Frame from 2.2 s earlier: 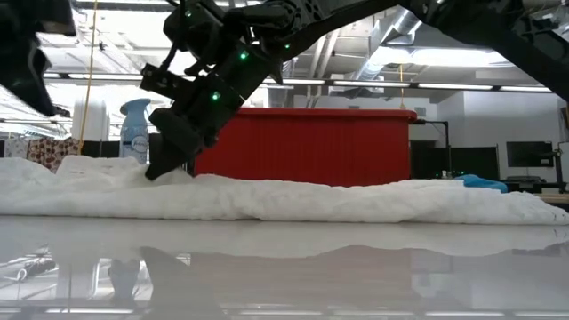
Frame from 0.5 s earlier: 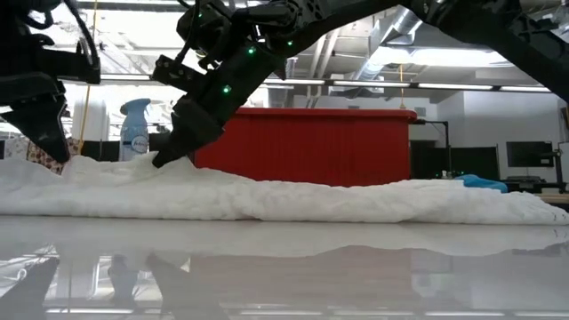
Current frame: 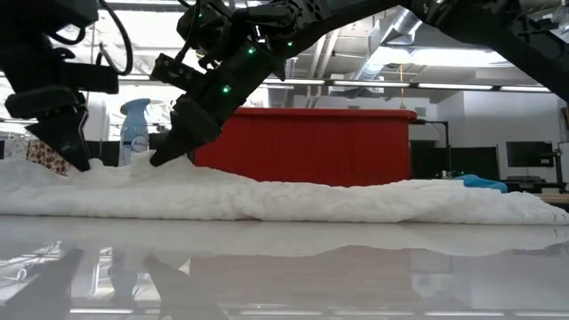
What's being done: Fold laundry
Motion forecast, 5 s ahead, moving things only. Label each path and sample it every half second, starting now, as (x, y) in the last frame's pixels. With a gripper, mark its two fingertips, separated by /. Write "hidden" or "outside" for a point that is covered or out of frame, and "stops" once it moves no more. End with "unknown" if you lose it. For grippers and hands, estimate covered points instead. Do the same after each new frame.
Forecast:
robot's left gripper: (88, 167)/(86, 169) (99, 155)/(99, 155) (101, 140)/(101, 140) (95, 153)/(95, 153) (95, 153)/(95, 153) (95, 153)/(95, 153) (95, 153)/(95, 153) (95, 153)/(95, 153) (94, 154)/(94, 154) (93, 154)/(93, 154) (102, 147)/(102, 147)
robot's right gripper: (154, 159)/(155, 158) (159, 162)/(159, 162) (173, 165)/(173, 165) (169, 164)/(171, 166) (156, 161)/(160, 161) (145, 155)/(150, 152) (147, 159)/(151, 155) (151, 159)/(152, 158) (168, 141)/(168, 141) (188, 138)/(188, 138) (192, 142)/(193, 142)

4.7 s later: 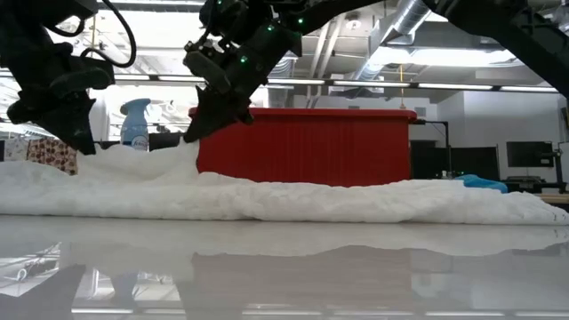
robot's left gripper: (92, 154)/(92, 154) (96, 146)/(96, 146) (78, 144)/(78, 144) (68, 143)/(68, 143) (43, 154)/(43, 152) (51, 151)/(45, 143) (48, 149)/(38, 134) (54, 149)/(47, 135) (53, 149)/(47, 135) (97, 141)/(102, 136) (86, 170)/(84, 171)
robot's right gripper: (189, 139)/(189, 139) (189, 141)/(189, 141) (166, 128)/(167, 128) (157, 121)/(157, 121) (153, 115)/(157, 122) (148, 111)/(157, 117) (127, 131)/(139, 135) (122, 146)/(135, 149) (113, 159)/(120, 160) (128, 142)/(134, 144) (154, 99)/(160, 103)

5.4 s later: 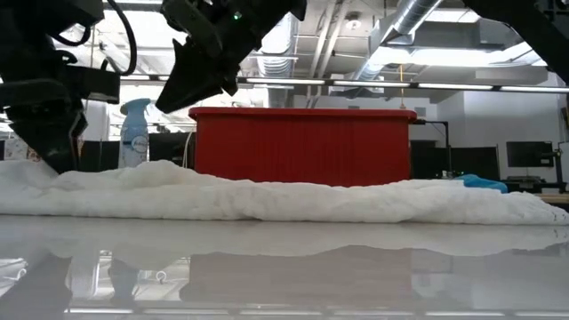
robot's left gripper: (76, 179)/(72, 179) (79, 161)/(79, 161) (44, 160)/(43, 160) (40, 170)/(26, 169) (43, 171)/(17, 170) (41, 172)/(15, 171) (39, 173)/(15, 172) (71, 150)/(59, 144) (103, 137)/(100, 132) (108, 148)/(105, 149) (124, 142)/(122, 139)
robot's right gripper: (159, 103)/(164, 106) (171, 108)/(175, 111) (169, 105)/(172, 109) (139, 90)/(144, 94) (111, 140)/(117, 141) (122, 154)/(127, 155) (112, 157)/(118, 157) (114, 170)/(120, 171) (131, 190)/(136, 189) (129, 145)/(134, 146) (267, 181)/(267, 184)

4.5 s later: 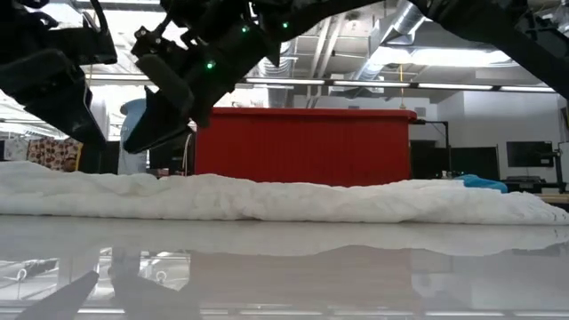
robot's left gripper: (108, 148)/(105, 149) (124, 142)/(122, 139) (177, 141)/(177, 132) (232, 91)/(232, 75) (243, 70)/(244, 48) (214, 113)/(215, 112) (192, 151)/(192, 151) (176, 173)/(176, 173) (158, 195)/(158, 195) (204, 141)/(204, 141) (277, 69)/(279, 59)
robot's right gripper: (129, 145)/(134, 146) (267, 181)/(267, 184) (311, 77)/(311, 79) outside outside (408, 121)/(409, 121) (407, 181)/(408, 181) (419, 209)/(419, 209) (435, 210)/(436, 210) (430, 162)/(431, 162) (477, 142)/(499, 155)

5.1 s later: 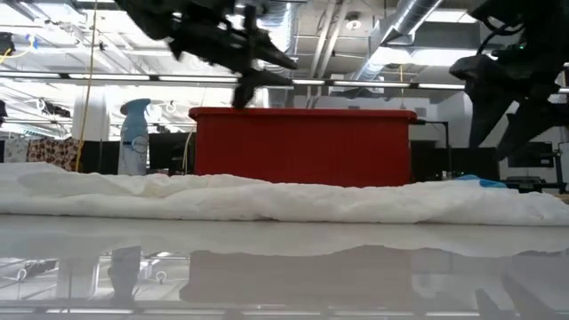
white cloth garment: (269, 198) (269, 198) (269, 198) (269, 198) (269, 198) (269, 199) (269, 199) (270, 197) (274, 191) (246, 186) (216, 185)
robot's left gripper: (294, 80)/(297, 67) (405, 70)/(404, 56) (429, 149)/(429, 149) (418, 176)/(418, 176) (414, 182)/(414, 182) (408, 190)/(408, 190) (400, 183)/(400, 183) (330, 79)/(330, 79) (264, 56)/(264, 56) (240, 57)/(240, 57) (228, 53)/(228, 53)
robot's right gripper: (471, 146)/(497, 159) (479, 166)/(507, 177) (485, 164)/(494, 168) (477, 165)/(513, 180) (458, 198)/(512, 213) (466, 225)/(515, 232) (472, 229)/(492, 233) (467, 219)/(469, 219) (420, 174)/(422, 175) (366, 152)/(368, 153) (279, 150)/(281, 151)

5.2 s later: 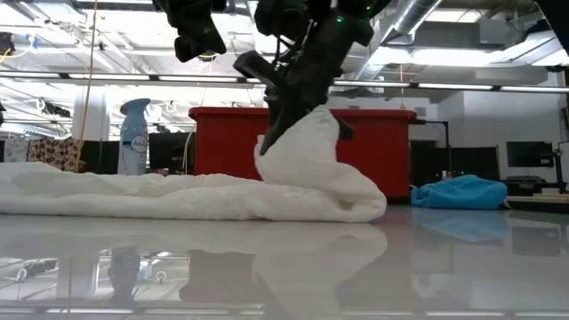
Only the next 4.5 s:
white cloth garment: (206, 186) (198, 186) (189, 186) (189, 186) (189, 186) (187, 186) (182, 188) (177, 189) (192, 190) (212, 190)
robot's left gripper: (224, 51)/(224, 51) (223, 50)/(223, 50) (220, 52)/(220, 52) (241, 50)/(241, 50) (244, 129)/(244, 129) (227, 181)/(227, 181) (215, 197)/(215, 197) (235, 139)/(235, 139) (143, 181)/(143, 181) (158, 206)/(158, 206)
robot's right gripper: (263, 155)/(264, 156) (242, 144)/(252, 152) (223, 116)/(243, 138) (320, 101)/(340, 112) (329, 151)/(364, 162) (316, 183)/(351, 197) (308, 213)/(337, 225) (326, 220)/(331, 222) (335, 224)/(341, 225) (352, 211)/(357, 212)

